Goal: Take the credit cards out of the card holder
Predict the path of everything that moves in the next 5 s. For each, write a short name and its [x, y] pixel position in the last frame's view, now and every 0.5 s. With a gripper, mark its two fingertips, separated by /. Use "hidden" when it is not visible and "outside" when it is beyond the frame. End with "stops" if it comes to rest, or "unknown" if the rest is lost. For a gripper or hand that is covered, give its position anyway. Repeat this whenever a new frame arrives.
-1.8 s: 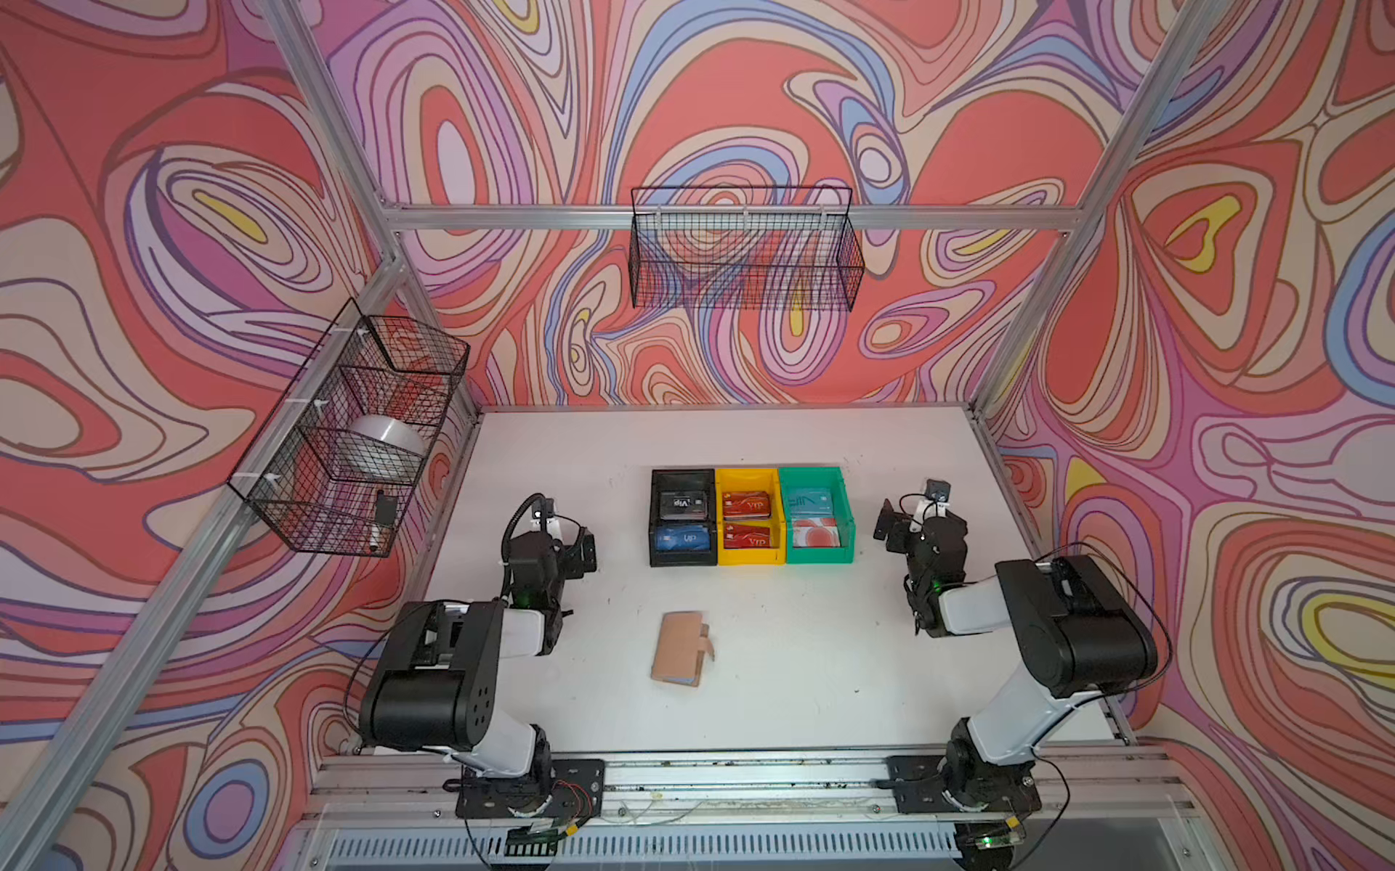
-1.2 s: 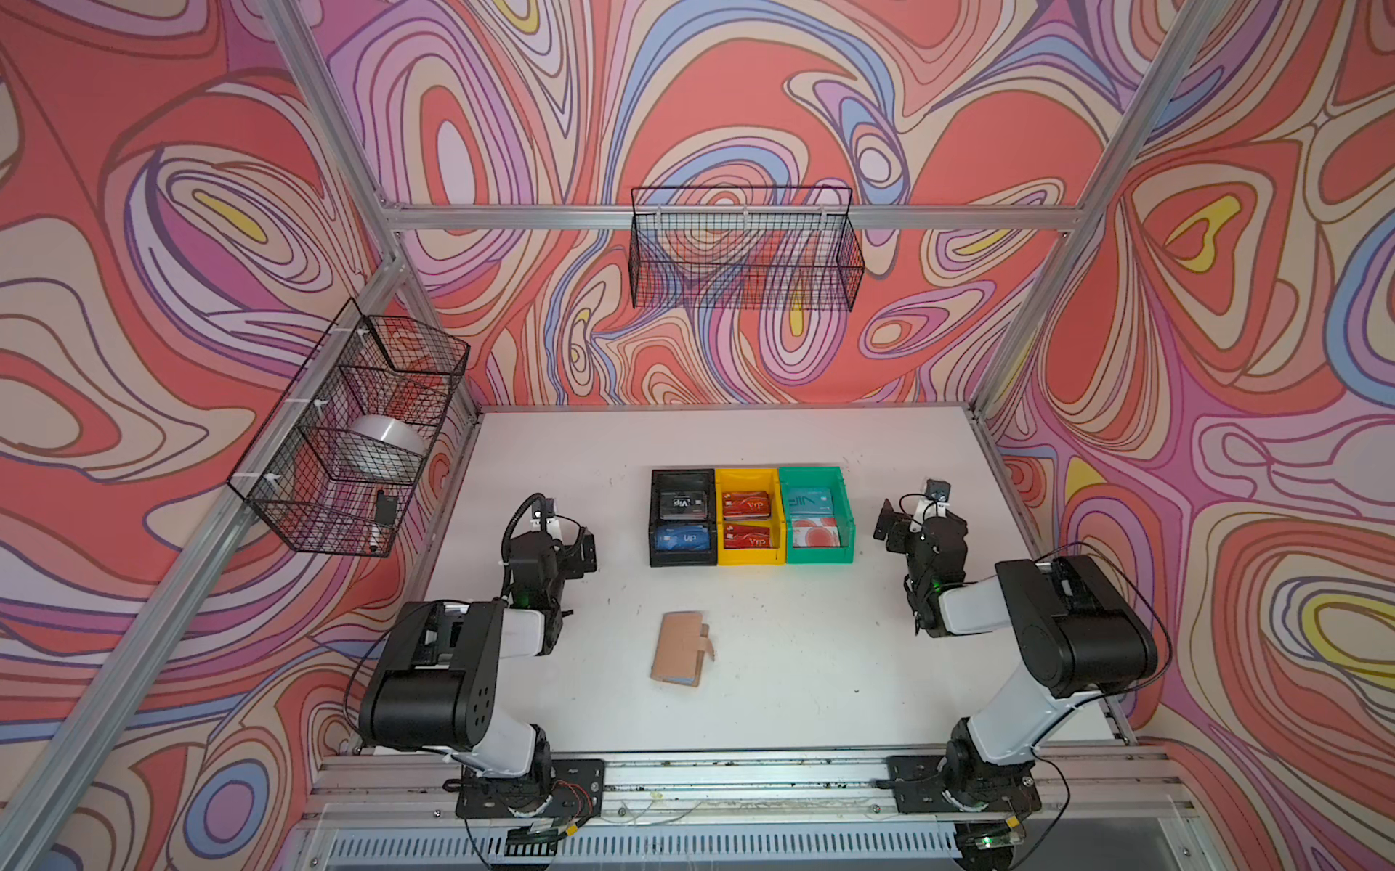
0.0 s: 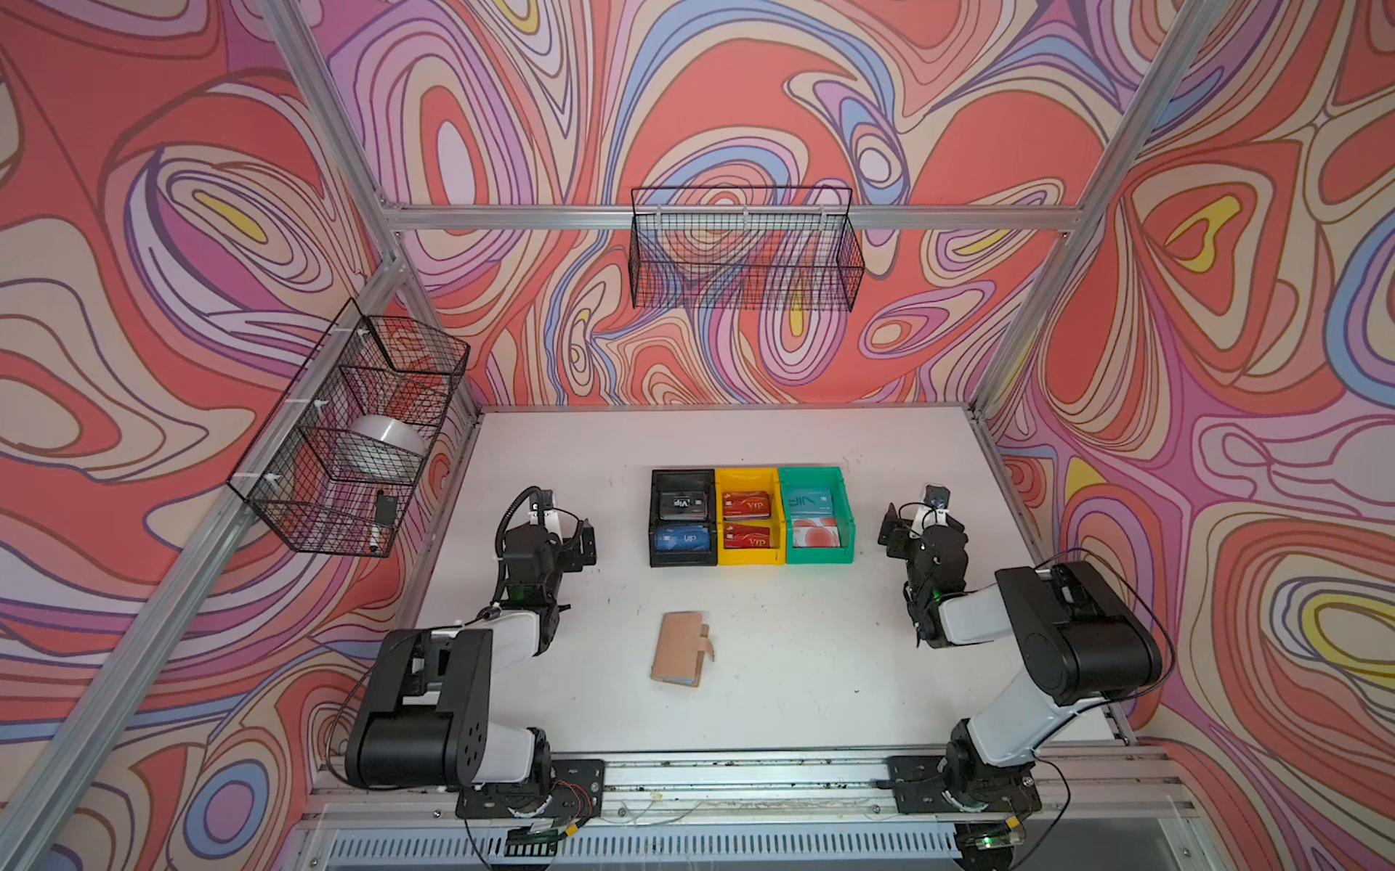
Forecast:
tan leather card holder: [680, 647] [680, 647] [680, 647] [680, 647] [680, 647] [678, 647] [670, 648] [658, 648] [649, 647] [647, 648] [658, 645]
robot's left gripper: [536, 522]/[587, 520] [544, 507]/[597, 505] [576, 578]/[624, 566] [575, 609]/[620, 595] [576, 619]/[616, 603] [583, 619]/[619, 599] [579, 616]/[611, 596] [582, 619]/[606, 603] [604, 613]/[618, 604] [617, 631]/[629, 622] [619, 649]/[629, 640]
robot's right gripper: [891, 506]/[936, 512] [844, 447]/[882, 440] [739, 610]/[760, 599] [711, 626]/[732, 614] [703, 628]/[721, 615] [682, 623]/[698, 609] [645, 631]/[658, 619] [631, 639]/[641, 632] [628, 637]/[636, 632] [628, 637]/[636, 632] [644, 642]/[652, 636]

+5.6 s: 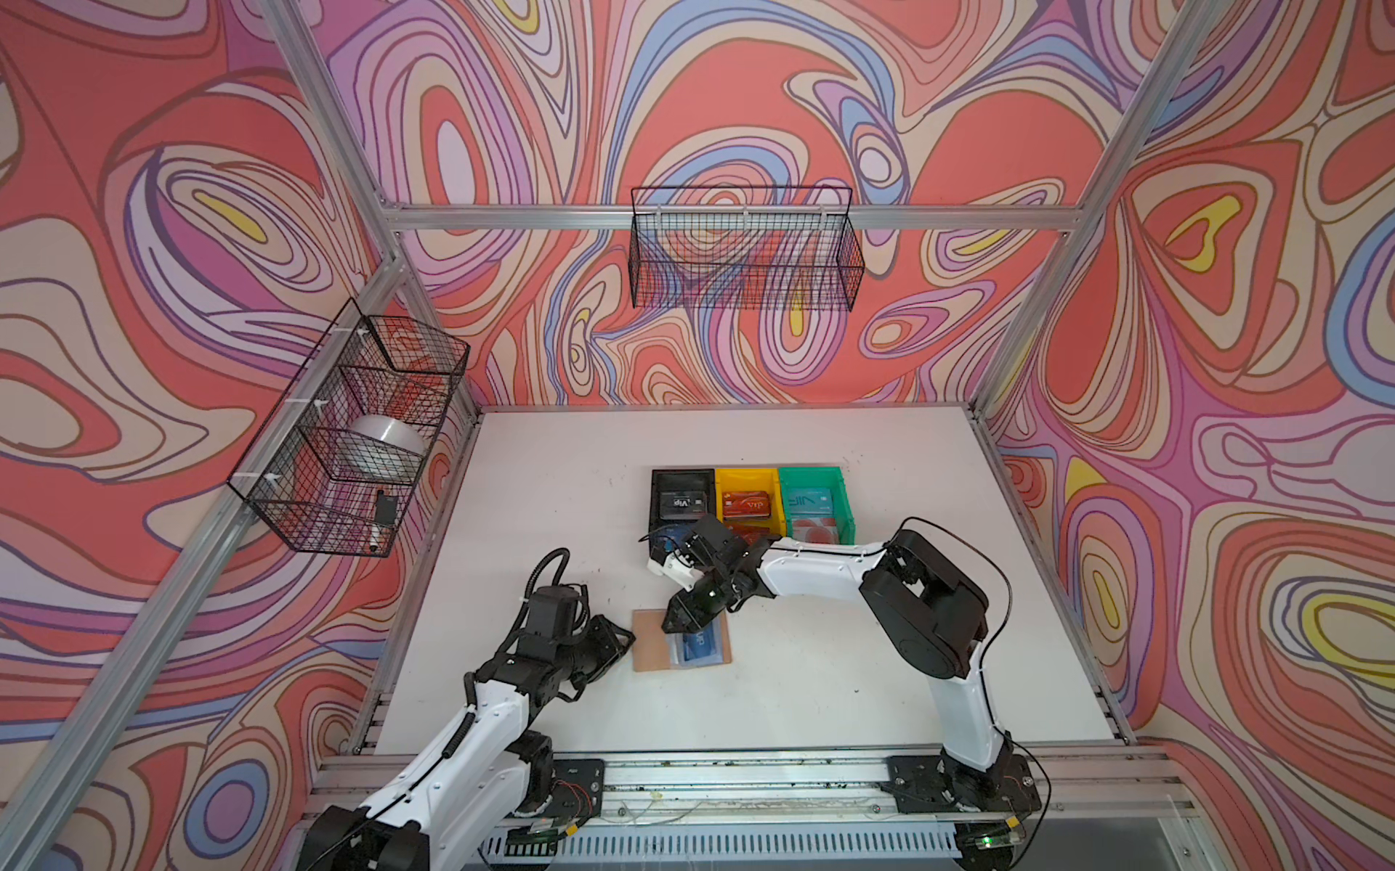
robot's left gripper: [624, 646]/[633, 637] [638, 625]/[646, 616] [651, 628]/[658, 620] [648, 632]/[655, 624] [651, 629]/[657, 622] [636, 643]/[642, 635] [642, 637]/[649, 629] [651, 638]/[658, 630] [661, 634]/[667, 626] stops
robot's right gripper: [665, 630]/[673, 623] [666, 630]/[674, 623] [663, 629]/[671, 623] [692, 616]/[700, 610] [727, 631]/[736, 625] [714, 625]/[722, 620] [713, 618]/[721, 613] [708, 616]/[714, 612] stops

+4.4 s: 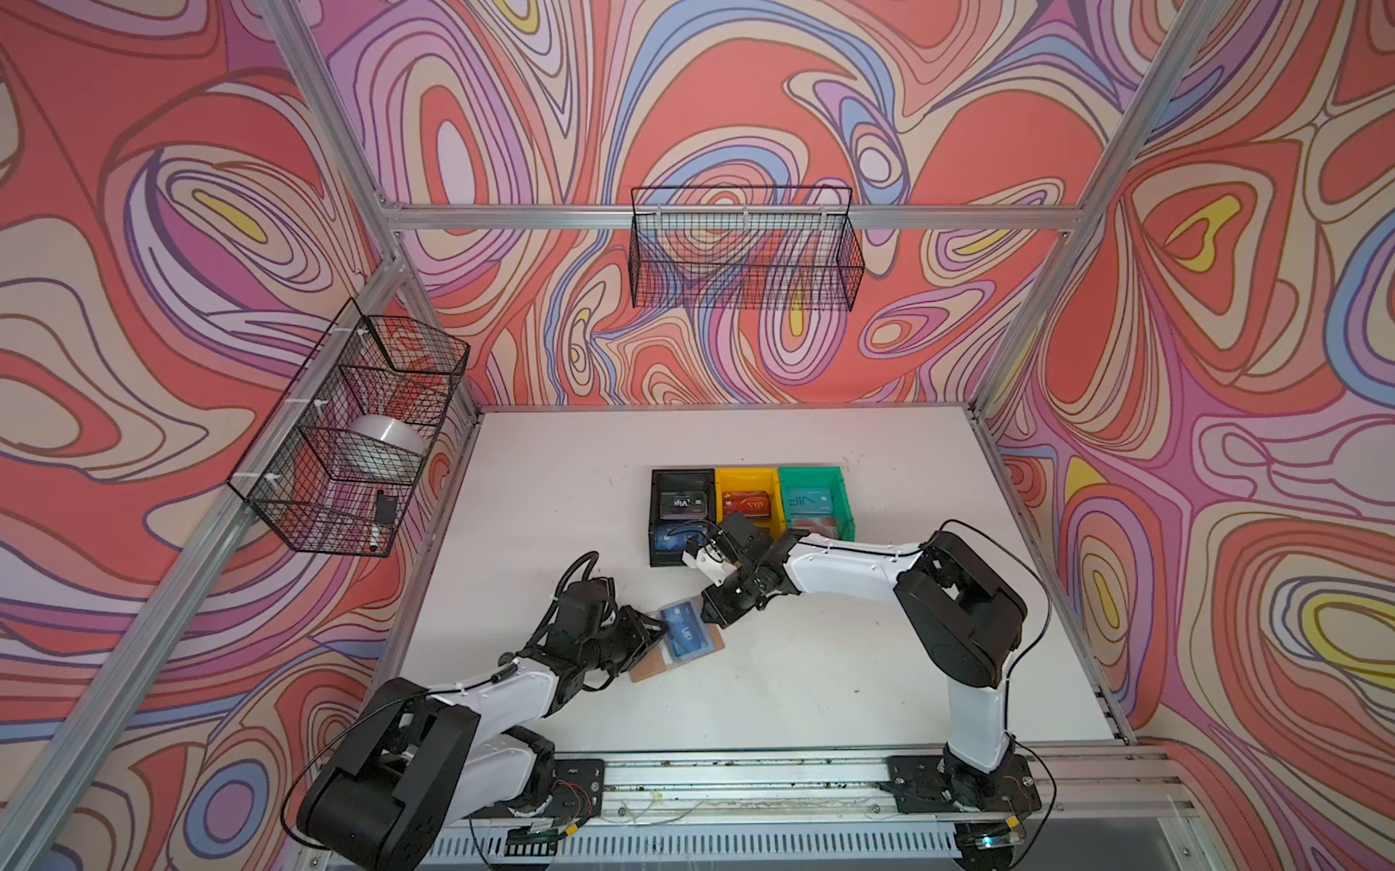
robot's right gripper: [703, 619]/[707, 617] [702, 619]/[706, 617] [702, 619]/[706, 617] [702, 619]/[706, 617] [702, 619]/[706, 617] [703, 620]/[707, 618] [700, 620]/[703, 618] [679, 634]/[683, 631] stops

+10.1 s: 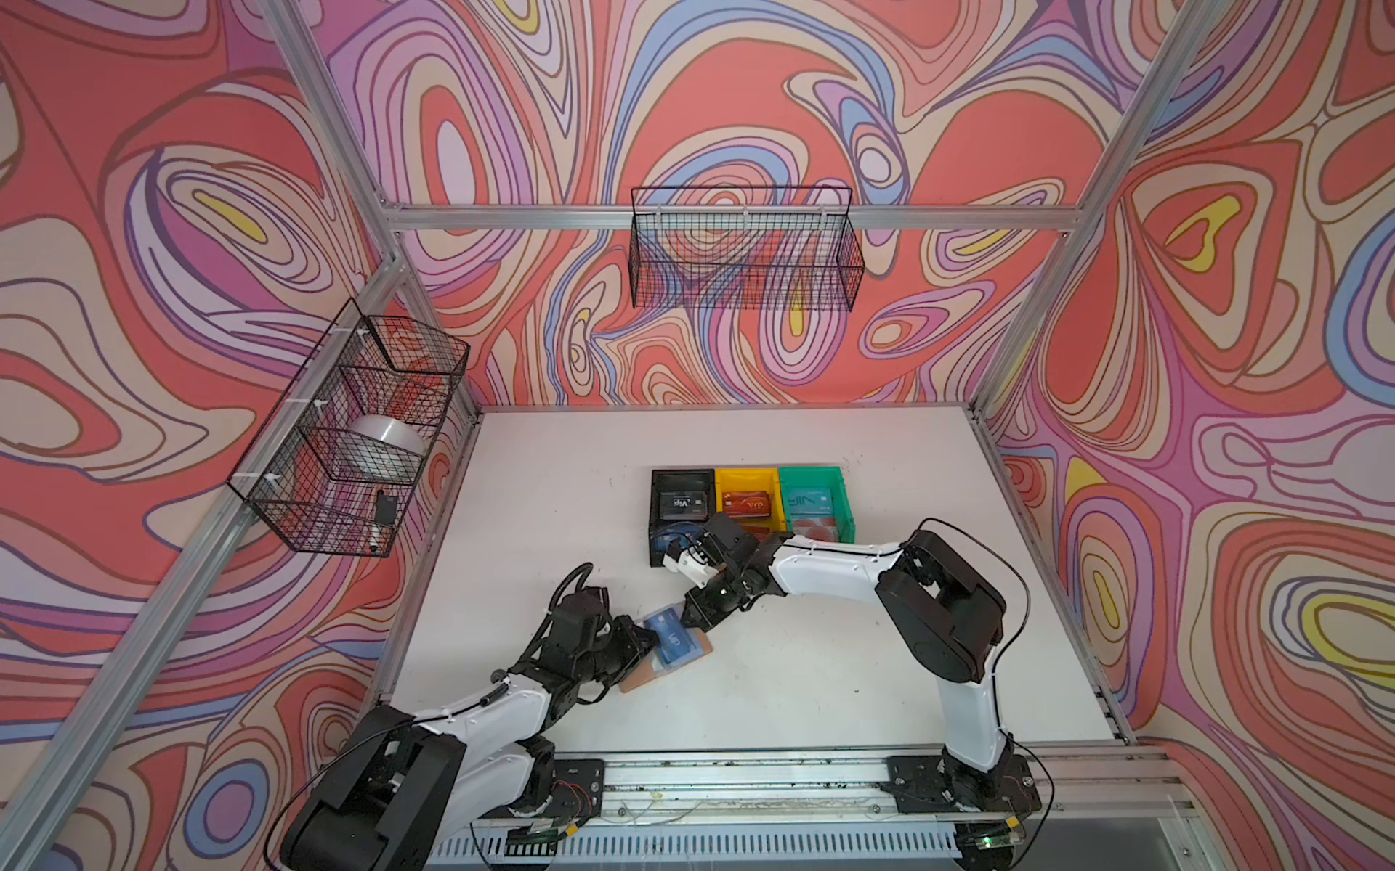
robot's left gripper: [658, 640]/[659, 637] [657, 638]/[657, 638] [647, 642]/[647, 642] [647, 645]/[647, 644] [647, 645]/[647, 645] [642, 649]/[644, 647] [641, 650]/[641, 650] stops
robot's right gripper: [683, 625]/[684, 624] [683, 625]/[684, 624] [677, 631]/[678, 629] [679, 632]/[680, 631] [679, 632]/[680, 631] [678, 633]/[680, 631] [680, 633]/[682, 631] [679, 639]/[681, 637] stops

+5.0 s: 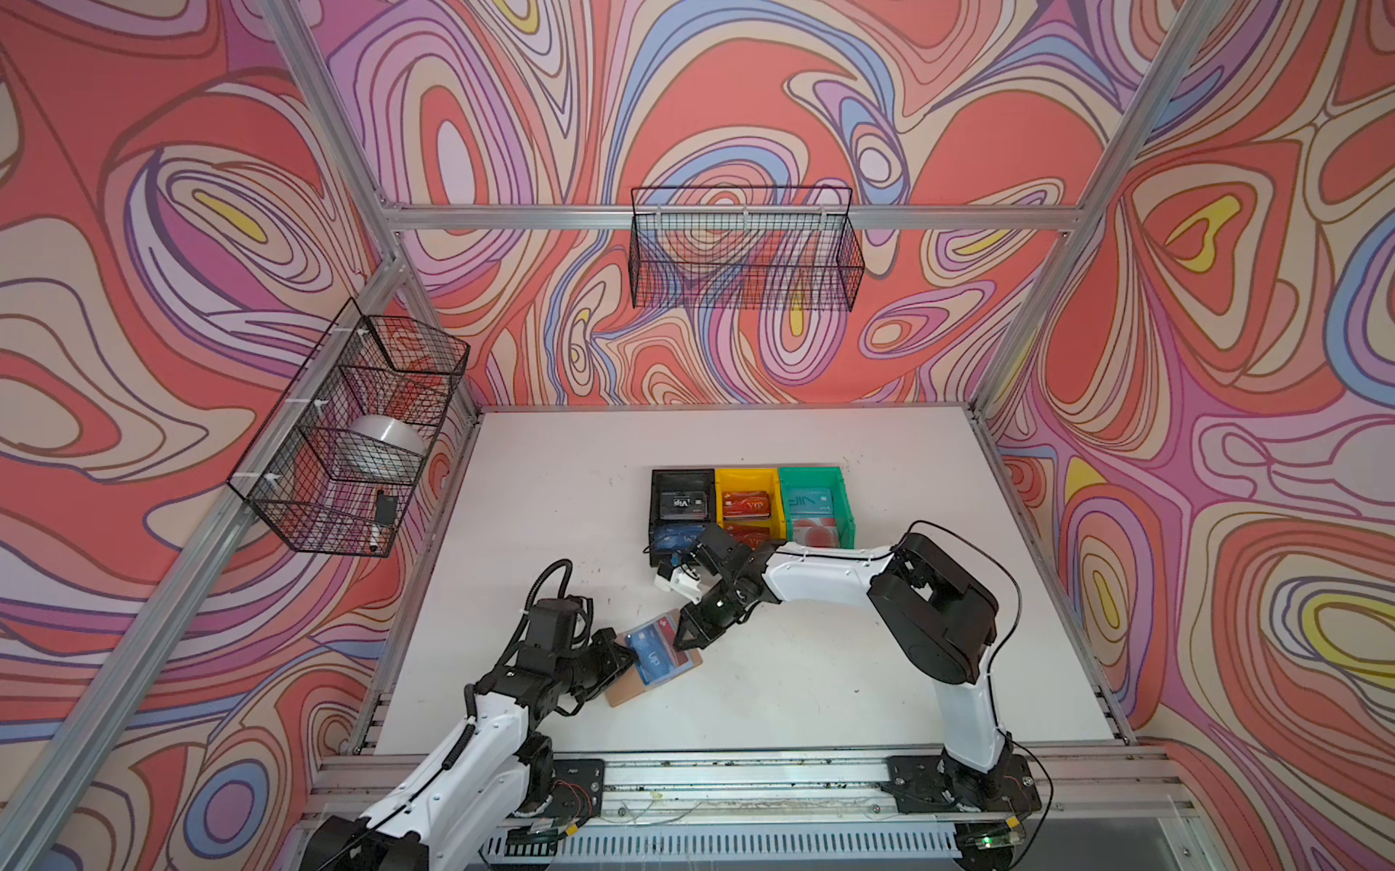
blue credit card: [652, 651] [652, 651] [652, 653] [652, 653] [650, 655] [643, 658] [639, 655] [626, 651] [645, 631] [658, 603] [658, 605]
robot's left gripper: [635, 658]/[635, 658] [635, 657]/[635, 657] [636, 656]/[636, 656] [638, 656]/[638, 656] [636, 656]/[636, 656] [630, 661]/[630, 661] [626, 655]/[626, 655] [615, 649]/[615, 649] [633, 630]/[633, 630] [648, 604]/[648, 604] [649, 607]/[649, 607]
robot's right gripper: [678, 647]/[679, 647] [677, 646]/[679, 645] [669, 642]/[671, 640] [665, 647]/[667, 646] [668, 646]/[669, 645] [668, 645]/[670, 644] [669, 645]/[670, 644] [670, 641]/[672, 640] [679, 621]/[692, 614] [670, 618]/[681, 614] [668, 614]/[672, 613]

